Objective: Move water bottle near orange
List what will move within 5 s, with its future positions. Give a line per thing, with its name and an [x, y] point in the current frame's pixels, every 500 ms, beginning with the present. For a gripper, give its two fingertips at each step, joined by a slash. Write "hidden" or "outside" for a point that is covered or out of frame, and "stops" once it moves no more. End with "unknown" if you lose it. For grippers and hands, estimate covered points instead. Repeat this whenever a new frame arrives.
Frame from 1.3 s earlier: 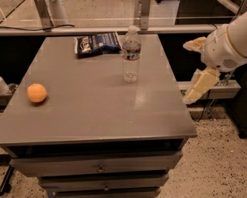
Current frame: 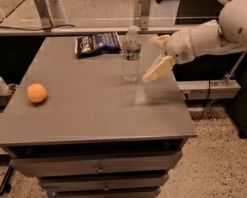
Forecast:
clear water bottle: [131, 55] [130, 55] [129, 55] [122, 50] [116, 45] [112, 43] [110, 46] [89, 48] [67, 49] [51, 52] [42, 58]
yellow-fingered robot gripper: [144, 79]/[150, 40] [131, 69]/[137, 41] [117, 58]/[123, 42] [111, 52]/[117, 37] [105, 46]/[111, 33] [101, 43]/[106, 31] [98, 46]/[103, 34] [77, 48]/[82, 36] [55, 49]/[61, 38] [37, 52]/[44, 40] [28, 57]/[35, 44]

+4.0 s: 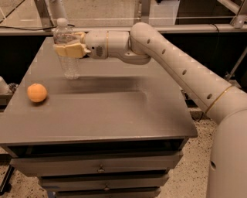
clear water bottle: [67, 49] [51, 52] [42, 58] [41, 62] [42, 64] [44, 64] [46, 64] [47, 65] [50, 64] [57, 60] [72, 50]
orange: [37, 93] [37, 93] [35, 94] [31, 95] [33, 88] [38, 79] [44, 69] hidden hidden hidden [67, 57]
yellow-fingered robot gripper: [55, 49]/[61, 38] [37, 52]/[44, 40] [28, 57]/[35, 44] [27, 61]/[34, 48] [28, 63]/[35, 49] [31, 63]/[37, 49] [34, 63]/[38, 48] [35, 65]/[38, 49] [38, 64]/[42, 49] [46, 59]/[50, 45] [62, 48]/[66, 37]

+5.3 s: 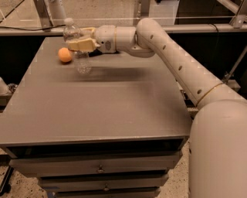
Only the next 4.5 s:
clear water bottle: [77, 47] [81, 45] [81, 42] [79, 41] stops
yellow-fingered robot gripper: [67, 44]/[71, 33] [71, 43]/[75, 32] [72, 40]/[76, 29] [70, 39]/[74, 29] [69, 40]/[74, 30] [69, 40]/[74, 31] [69, 41]/[74, 31] [69, 47]/[78, 27] [76, 50]/[88, 26] [87, 51]/[101, 26]

